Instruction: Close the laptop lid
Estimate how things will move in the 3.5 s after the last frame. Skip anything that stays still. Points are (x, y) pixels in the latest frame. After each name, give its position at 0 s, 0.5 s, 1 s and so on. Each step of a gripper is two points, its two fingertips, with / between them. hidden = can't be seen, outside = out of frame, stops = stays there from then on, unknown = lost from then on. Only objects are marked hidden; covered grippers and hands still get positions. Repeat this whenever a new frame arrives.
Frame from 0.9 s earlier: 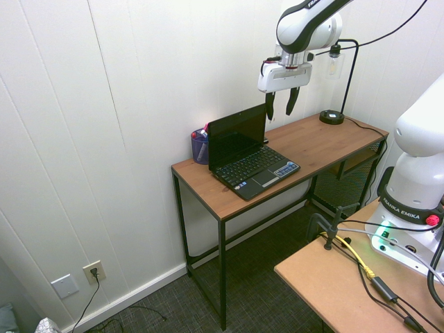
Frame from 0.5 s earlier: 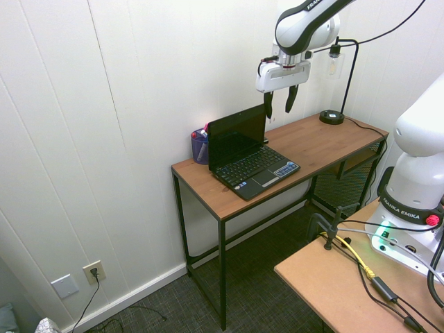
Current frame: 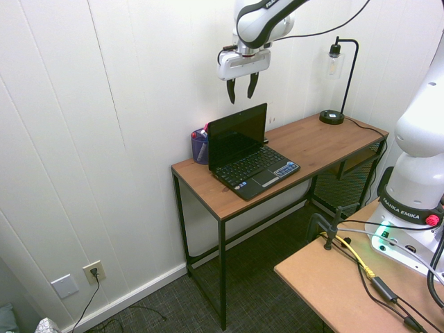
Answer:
black laptop: (248, 153) (248, 153) (248, 153) (250, 156) (253, 159) (254, 165) (255, 167) (256, 169)
robot gripper: (233, 104)/(249, 99) (230, 111)/(239, 108) (229, 118)/(231, 117) (238, 126)/(240, 126) (246, 135)/(248, 135) (253, 142)/(255, 142) (259, 149)/(261, 148) (263, 157)/(265, 157)

